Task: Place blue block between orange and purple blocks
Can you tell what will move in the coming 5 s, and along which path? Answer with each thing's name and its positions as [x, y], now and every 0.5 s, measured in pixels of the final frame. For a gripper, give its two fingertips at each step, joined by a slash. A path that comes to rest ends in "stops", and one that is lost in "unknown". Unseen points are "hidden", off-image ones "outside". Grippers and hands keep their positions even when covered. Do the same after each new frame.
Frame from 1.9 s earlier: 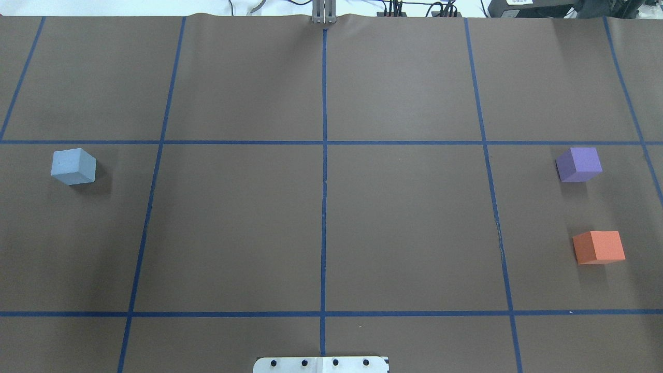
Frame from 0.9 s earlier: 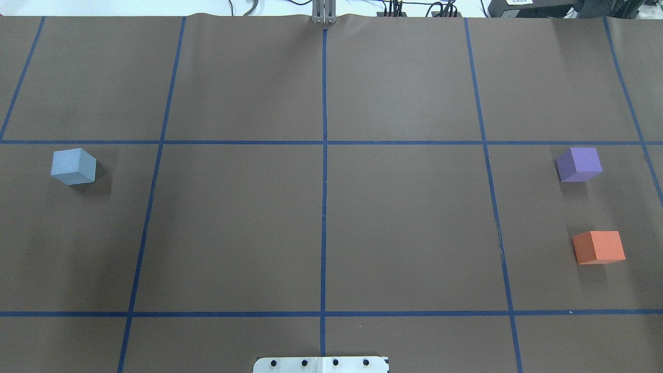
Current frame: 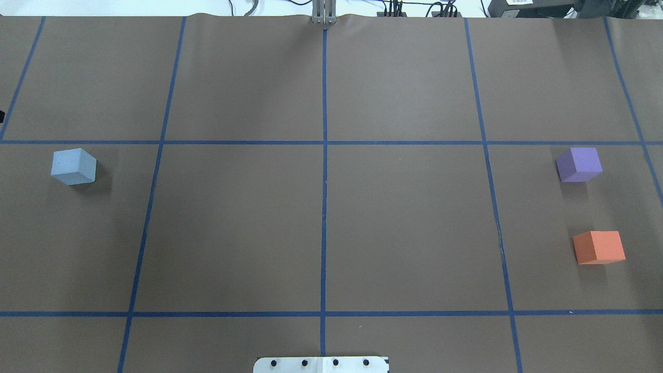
light blue block: [74, 167] [74, 167] [74, 167] [74, 167] [79, 164] [102, 152] [125, 140] [161, 135] [251, 160] [317, 177] [326, 176]
robot's left gripper: outside/[4, 120] [16, 143]/[59, 140] [38, 158]/[78, 156] [45, 163]/[85, 162] [51, 167]/[90, 167] [61, 166]/[86, 166] [82, 145]/[107, 145] [151, 136]/[177, 135] [249, 171]/[275, 171] [310, 175]/[335, 175] [315, 175]/[339, 175]

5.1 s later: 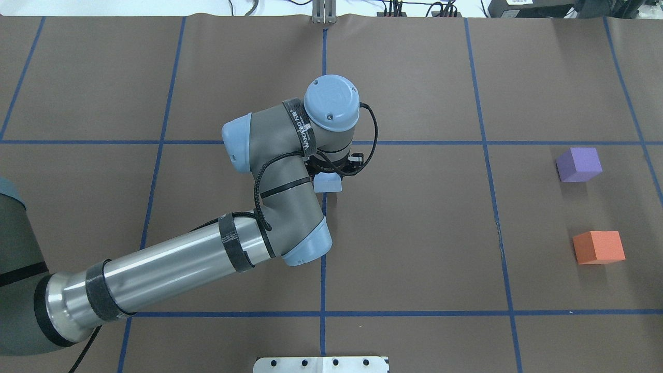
robot's left gripper: [315, 176]/[338, 176] [310, 177]/[335, 177] [303, 169]/[341, 169] [273, 135]/[314, 136] [197, 124]/[239, 130] [102, 120]/[144, 130] [28, 118]/[72, 132] [14, 120]/[57, 135] stops
robot's right gripper: outside outside outside outside [601, 76]/[641, 78] [482, 81]/[527, 84] [373, 130]/[419, 129] [309, 149]/[352, 146] [301, 164]/[341, 159] [301, 176]/[340, 171] [300, 181]/[337, 175]

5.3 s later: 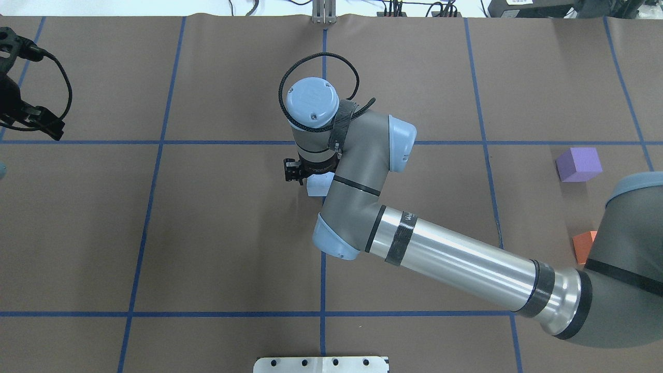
light blue block: [321, 179] [320, 179] [322, 170] [362, 156] [463, 147] [536, 152] [578, 172] [597, 182] [597, 184] [599, 188] [596, 192]
robot's right gripper: [300, 182]/[338, 176] [304, 181]/[334, 177] [302, 168]/[327, 165] [345, 155]/[374, 153] [451, 141]/[481, 137] [530, 151]/[559, 147] [573, 176]/[600, 173] [579, 184]/[605, 182] [577, 185]/[602, 182] [580, 189]/[605, 186] [577, 193]/[601, 190]

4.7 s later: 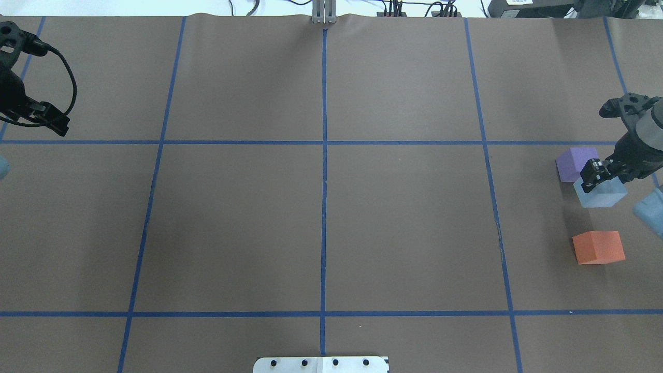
light blue block: [600, 190] [593, 194] [589, 198] [589, 199] [588, 201] stops
robot's left gripper: [19, 117]/[63, 132] [20, 117]/[63, 132] [20, 117]/[63, 132] [20, 117]/[63, 132] [20, 117]/[63, 132] [20, 117]/[63, 132] [20, 117]/[63, 132] [19, 116]/[63, 131] outside/[37, 120] outside outside
robot's right gripper: [580, 190]/[605, 188] [572, 195]/[596, 193] [571, 199]/[595, 197] [571, 200]/[595, 198] [569, 201]/[593, 199] [569, 202]/[592, 200] [565, 198]/[602, 195] [583, 178]/[623, 176] [649, 150]/outside outside outside

